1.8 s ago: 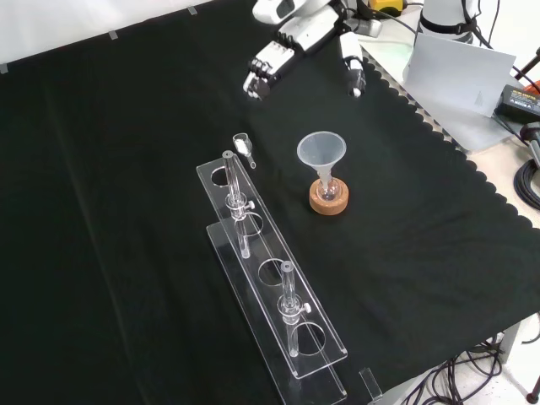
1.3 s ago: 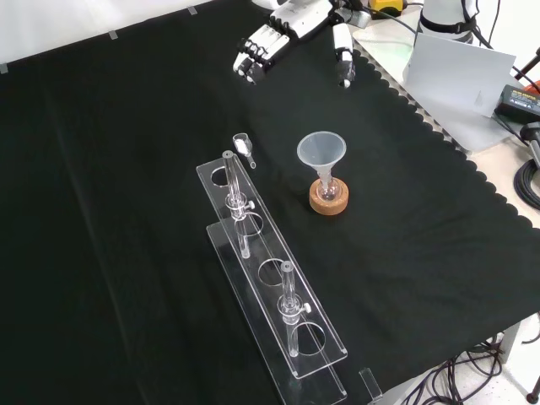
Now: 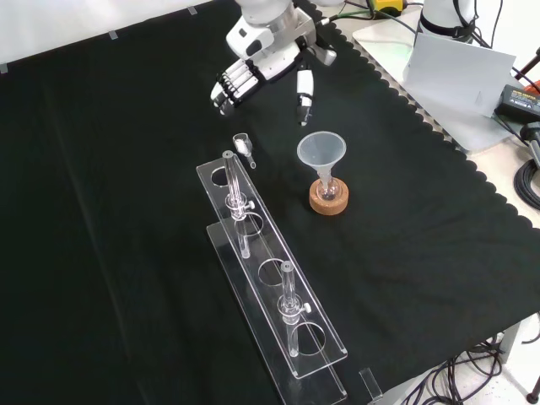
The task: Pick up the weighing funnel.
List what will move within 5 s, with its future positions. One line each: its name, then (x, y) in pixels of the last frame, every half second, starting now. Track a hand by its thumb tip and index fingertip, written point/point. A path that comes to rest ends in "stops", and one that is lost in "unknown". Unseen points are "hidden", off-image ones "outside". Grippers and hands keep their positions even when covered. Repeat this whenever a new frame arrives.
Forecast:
five-fingered robot hand: (303, 123)/(225, 112) (284, 134)/(210, 121) (280, 139)/(209, 127) (286, 147)/(217, 136) (289, 150)/(228, 145) (286, 150)/(230, 148) (278, 149)/(228, 147) (272, 149)/(226, 147) (272, 152)/(228, 150) (272, 153)/(233, 151) (271, 151)/(236, 148)

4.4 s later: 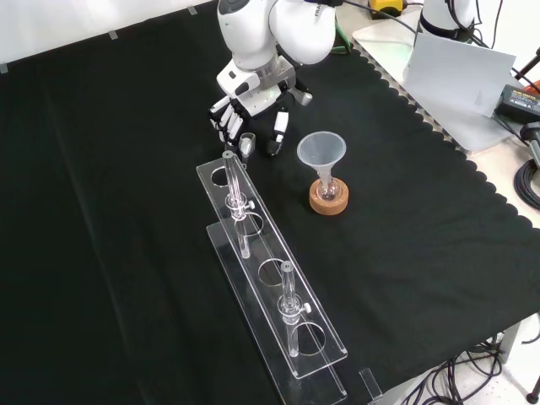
small glass weighing funnel: (246, 148) (250, 147) (253, 147) (256, 147) (258, 148) (260, 148) (261, 149) stops
five-fingered robot hand: (272, 154)/(232, 152) (271, 152)/(235, 148) (271, 150)/(239, 145) (271, 149)/(242, 142) (272, 150)/(244, 143) (274, 151)/(246, 143) (275, 152)/(248, 144) stops

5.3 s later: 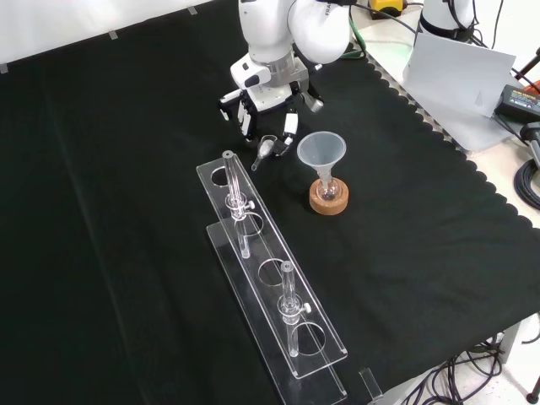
five-fingered robot hand: (277, 154)/(251, 147) (277, 156)/(252, 148) (278, 155)/(253, 147) (276, 153)/(254, 144) (274, 150)/(254, 141) (274, 152)/(250, 143) (275, 156)/(236, 149) (275, 156)/(240, 149) (276, 155)/(244, 149) (276, 155)/(248, 148) (277, 155)/(252, 148)

